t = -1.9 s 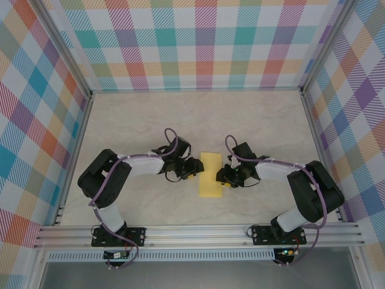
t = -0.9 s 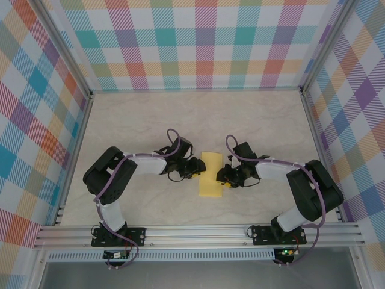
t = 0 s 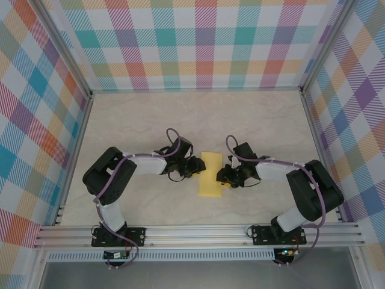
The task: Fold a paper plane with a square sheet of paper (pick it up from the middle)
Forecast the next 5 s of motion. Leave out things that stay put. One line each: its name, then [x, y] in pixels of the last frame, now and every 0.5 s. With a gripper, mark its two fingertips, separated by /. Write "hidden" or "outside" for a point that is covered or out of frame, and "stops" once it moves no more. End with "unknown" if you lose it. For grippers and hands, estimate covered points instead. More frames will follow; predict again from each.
robot's left gripper: [200, 172]/[205, 170] [201, 172]/[205, 169] [200, 172]/[205, 170] [201, 174]/[205, 172] [197, 175]/[202, 172] [196, 179]/[202, 175] [198, 184]/[205, 180] [199, 185]/[205, 180] [199, 185]/[205, 181] [203, 183]/[207, 180] [203, 179]/[203, 179]

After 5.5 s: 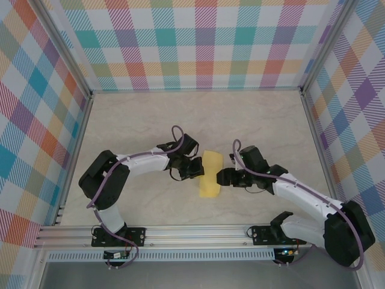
robot's left gripper: [202, 175]/[202, 175] [205, 175]/[205, 175] [206, 175]/[206, 175] [205, 175]/[205, 175] [197, 177]/[206, 173] [198, 183]/[199, 183] [205, 187]/[206, 186] [196, 185]/[196, 185] [194, 184]/[195, 183] [193, 186]/[194, 186] [193, 186]/[194, 186]
robot's right gripper: [217, 179]/[227, 180] [204, 193]/[215, 186] [198, 189]/[208, 182] [203, 184]/[207, 182] [208, 184]/[208, 184] [214, 184]/[214, 184] [216, 184]/[216, 184] [213, 186]/[213, 186] [209, 181]/[209, 181] [211, 182]/[211, 182] [212, 181]/[212, 181]

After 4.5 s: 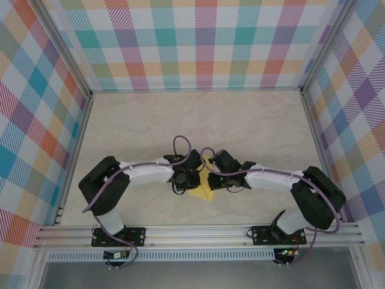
robot's left gripper: [193, 186]/[194, 186] [193, 186]/[194, 186] [193, 186]/[194, 186] [193, 187]/[194, 187] [193, 187]/[194, 187] [193, 187]/[194, 187] [193, 184]/[194, 183] [205, 174]/[205, 174] [206, 175]/[206, 175] [205, 178]/[205, 178] [205, 178]/[205, 178]

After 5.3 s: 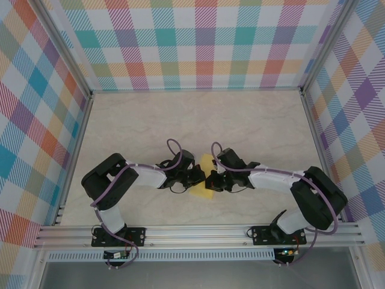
robot's right gripper: [205, 187]/[205, 187] [205, 189]/[205, 189] [207, 191]/[208, 191] [207, 190]/[207, 190] [207, 195]/[208, 195] [209, 197]/[210, 197] [211, 198]/[211, 198] [213, 201]/[213, 201] [210, 193]/[210, 193] stops

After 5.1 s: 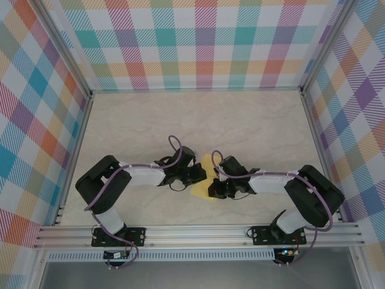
robot's left gripper: [206, 178]/[206, 177] [205, 179]/[205, 179] [203, 175]/[203, 175] [196, 168]/[196, 168] [198, 163]/[199, 163] [204, 176]/[204, 176] stops
robot's right gripper: [209, 196]/[209, 196] [209, 196]/[209, 196] [208, 195]/[208, 195] [207, 194]/[207, 194] [207, 194]/[207, 194] [209, 195]/[209, 195] [207, 191]/[207, 191] [210, 196]/[210, 197] [214, 199]/[219, 200] [212, 183]/[218, 187] [210, 183]/[215, 186]

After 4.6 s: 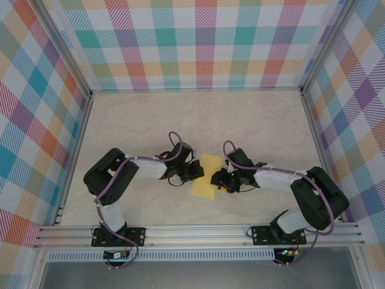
robot's right gripper: [212, 183]/[218, 187] [211, 182]/[216, 185] [213, 182]/[218, 185] [214, 183]/[217, 185] [214, 183]/[217, 185] [215, 180]/[219, 183] [214, 181]/[217, 184] [211, 180]/[214, 183] [212, 177]/[217, 180] [209, 173]/[214, 176] [207, 174]/[212, 177]

